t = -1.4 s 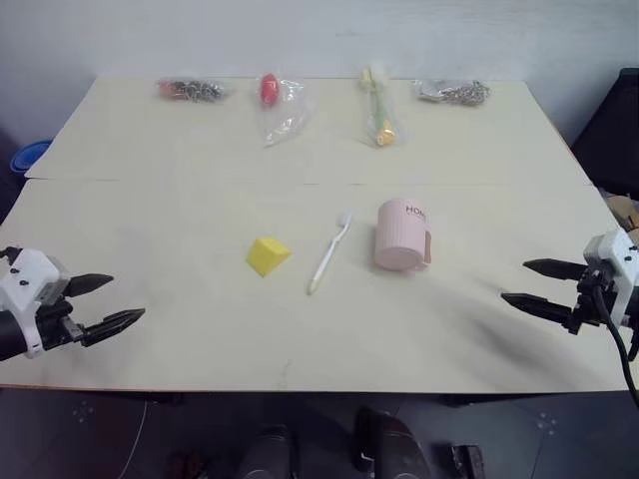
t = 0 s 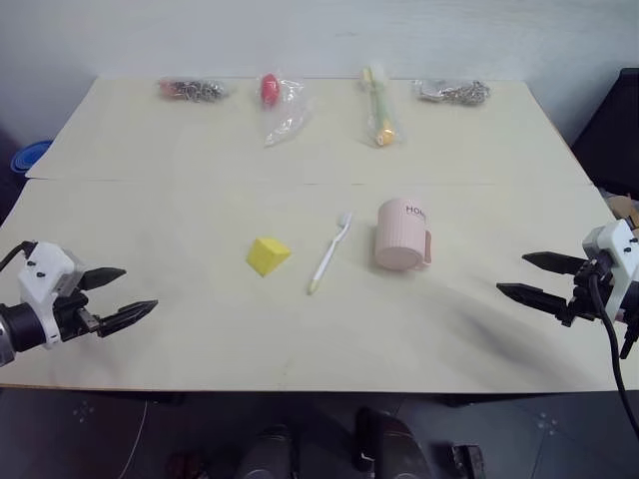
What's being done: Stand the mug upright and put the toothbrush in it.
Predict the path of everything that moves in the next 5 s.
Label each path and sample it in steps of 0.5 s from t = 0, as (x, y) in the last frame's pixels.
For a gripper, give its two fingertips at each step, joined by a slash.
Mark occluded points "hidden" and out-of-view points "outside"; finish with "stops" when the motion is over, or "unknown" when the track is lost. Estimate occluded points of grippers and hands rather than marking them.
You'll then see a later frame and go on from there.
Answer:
yellow wedge block: (268, 255) (269, 255) (267, 250) (208, 247) (33, 289) (36, 288) hidden hidden hidden hidden hidden
pink mug: (402, 235) (404, 235) (405, 235) (394, 233) (407, 237) (407, 237) (388, 233) (371, 229) (338, 218) (279, 206) (247, 238)
white toothbrush: (330, 252) (332, 252) (332, 251) (323, 251) (334, 252) (334, 252) (327, 251) (321, 251) (312, 253) (308, 253) (306, 253)
left gripper: (127, 271)/(158, 301) (207, 250)/(234, 278) (258, 235)/(280, 257) (210, 237)/(229, 247) (50, 271)/(59, 277) (27, 156)/(38, 168) (186, 205)/(197, 241) (279, 229)/(292, 279) (249, 221)/(267, 264) (198, 223)/(224, 258) (163, 233)/(193, 266)
right gripper: (521, 256)/(496, 285) (458, 246)/(446, 294) (420, 243)/(414, 300) (409, 233)/(399, 286) (385, 227)/(380, 283) (397, 198)/(383, 242) (399, 221)/(393, 235) (396, 235)/(394, 230) (366, 215)/(364, 213) (315, 187)/(307, 193) (290, 192)/(271, 215)

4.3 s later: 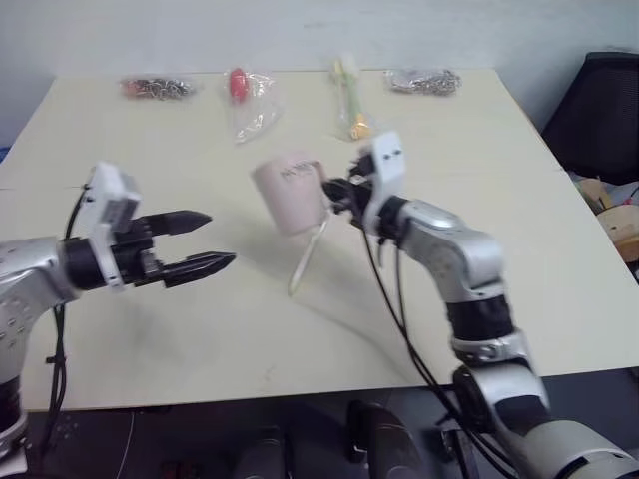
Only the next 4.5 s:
pink mug: (292, 194) (260, 225) (229, 256) (231, 257) (231, 257) (227, 260) (225, 261) stops
white toothbrush: (309, 253) (307, 253) (305, 253) (306, 252) (305, 252) (300, 254) (298, 251) (287, 212) (230, 176) (211, 204)
left gripper: (213, 219)/(237, 255) (177, 229)/(206, 263) (142, 239)/(175, 270) (151, 237)/(183, 269) (154, 237)/(185, 269) (154, 235)/(185, 267) (153, 231)/(184, 264) (151, 229)/(182, 262) (141, 236)/(174, 269) (132, 242)/(167, 273)
right gripper: (326, 185)/(321, 185) (300, 190)/(286, 207) (275, 195)/(250, 229) (282, 213)/(264, 232) (282, 236)/(276, 238) (286, 242)/(282, 239) (291, 241)/(288, 240) (284, 205)/(281, 204) (228, 170)/(223, 173) (200, 167)/(180, 184)

